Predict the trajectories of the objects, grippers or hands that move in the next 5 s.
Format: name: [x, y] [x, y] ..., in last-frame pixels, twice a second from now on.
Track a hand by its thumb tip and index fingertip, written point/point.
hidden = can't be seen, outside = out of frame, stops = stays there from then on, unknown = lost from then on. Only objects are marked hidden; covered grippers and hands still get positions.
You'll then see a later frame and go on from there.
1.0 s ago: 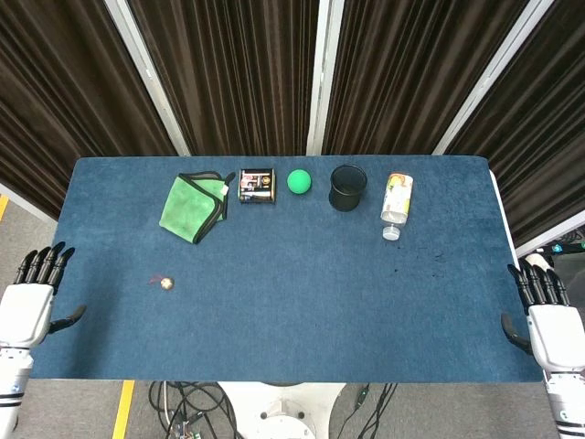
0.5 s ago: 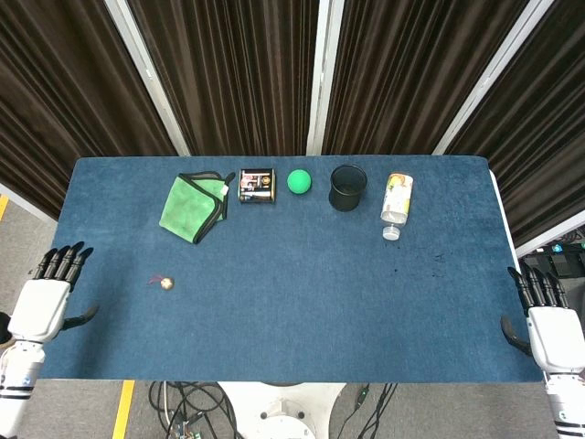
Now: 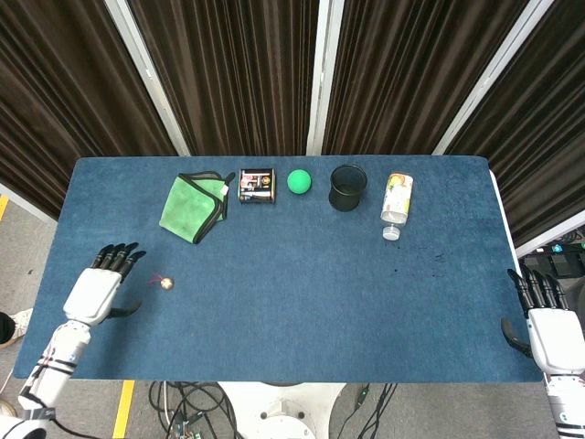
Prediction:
small metal bell with red string: [166, 284] [166, 284] [166, 284] [166, 284] [167, 284] [167, 284] [167, 284] [168, 284] [171, 278] [169, 268] [169, 275]
left robot hand: [140, 303]/[144, 252] [155, 289]/[160, 262] [160, 286]/[165, 267] [161, 286]/[165, 270] [163, 285]/[165, 273] [164, 284]/[165, 276] [164, 284]/[165, 277] [164, 284]/[165, 278] [167, 279]/[168, 273] [165, 272]/[165, 265] [164, 277]/[165, 271]

